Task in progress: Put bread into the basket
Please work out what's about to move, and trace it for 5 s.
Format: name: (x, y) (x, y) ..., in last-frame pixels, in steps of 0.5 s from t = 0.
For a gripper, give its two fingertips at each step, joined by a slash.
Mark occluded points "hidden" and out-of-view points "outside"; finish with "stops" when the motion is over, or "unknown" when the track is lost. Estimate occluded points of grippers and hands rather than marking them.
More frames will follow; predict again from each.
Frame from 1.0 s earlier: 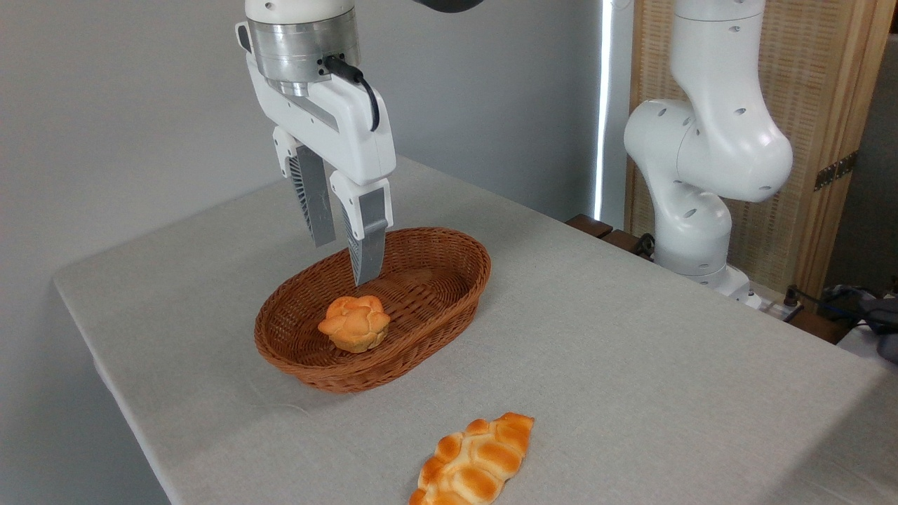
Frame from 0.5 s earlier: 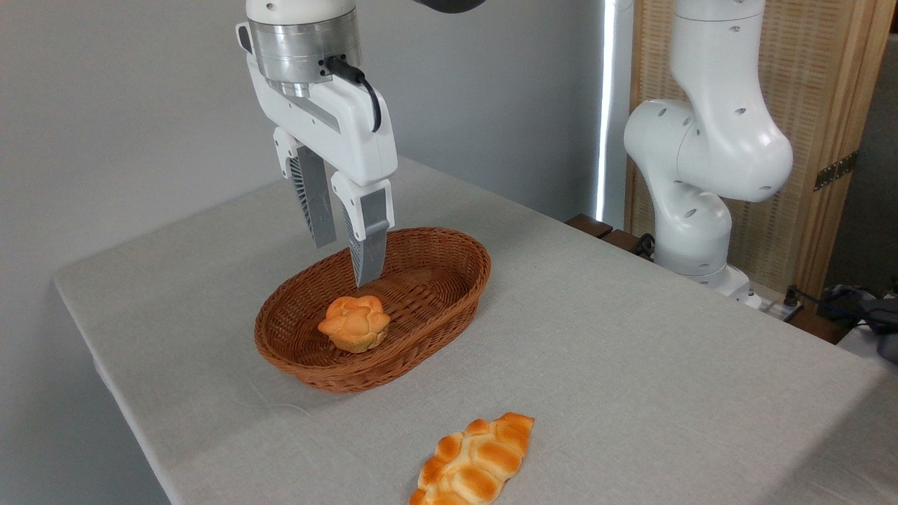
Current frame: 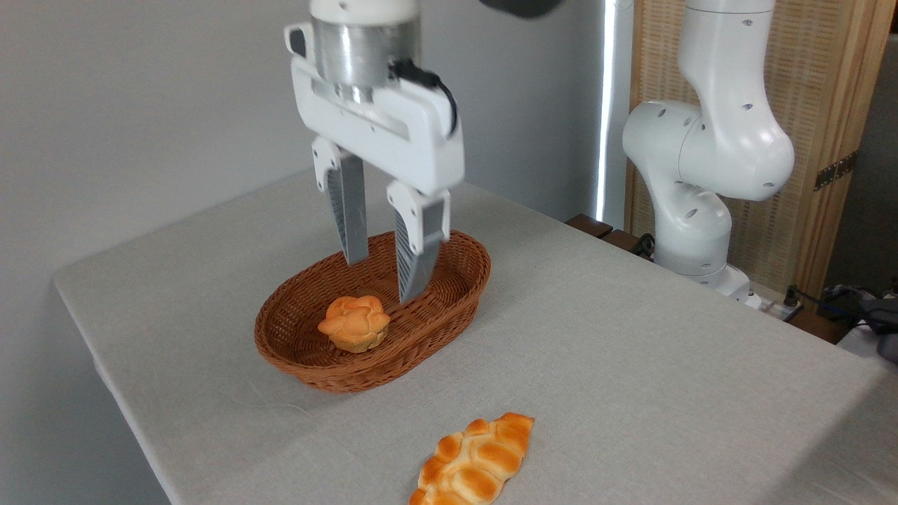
long braided bread: (466, 471) (466, 471) (466, 471) (466, 471) (452, 454) (452, 454) (453, 457) (455, 463) stops
white gripper with gray fingers: (356, 262)/(408, 302) (460, 368)/(519, 412) (464, 450)/(528, 499) (446, 446)/(507, 490) (441, 447)/(495, 495) (441, 447)/(495, 496) (442, 449)/(493, 494) (444, 452)/(487, 489) (446, 454)/(483, 486) (450, 458)/(478, 481) (450, 459)/(477, 480)

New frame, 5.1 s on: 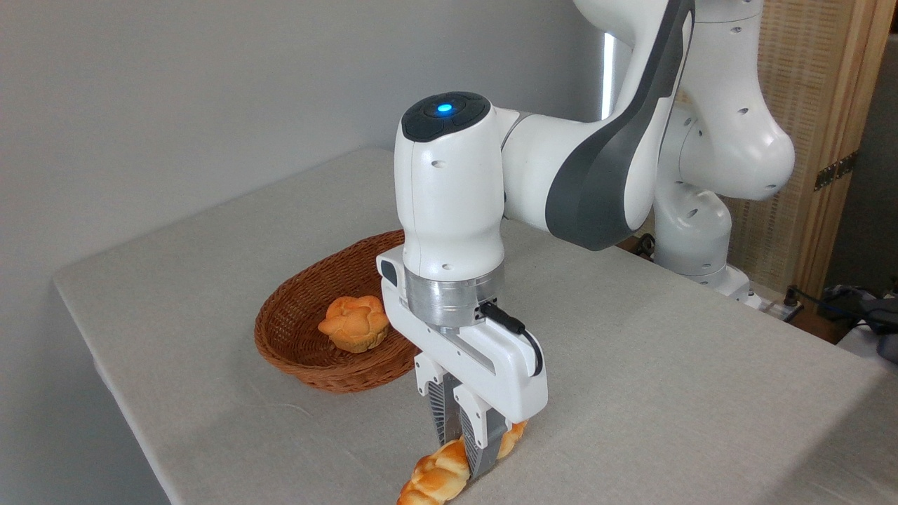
long braided bread: (457, 464) (457, 464) (457, 464) (455, 463) (422, 435) (363, 341) (344, 264) (358, 274) (367, 288) (375, 325) (376, 334)
white gripper with gray fingers: (450, 459)/(477, 480) (450, 459)/(477, 480) (450, 459)/(477, 480) (446, 456)/(474, 478) (411, 424)/(439, 446) (353, 332)/(377, 350) (337, 260)/(355, 274) (350, 267)/(367, 281) (351, 271)/(376, 292) (354, 274)/(385, 304) (345, 266)/(387, 296)

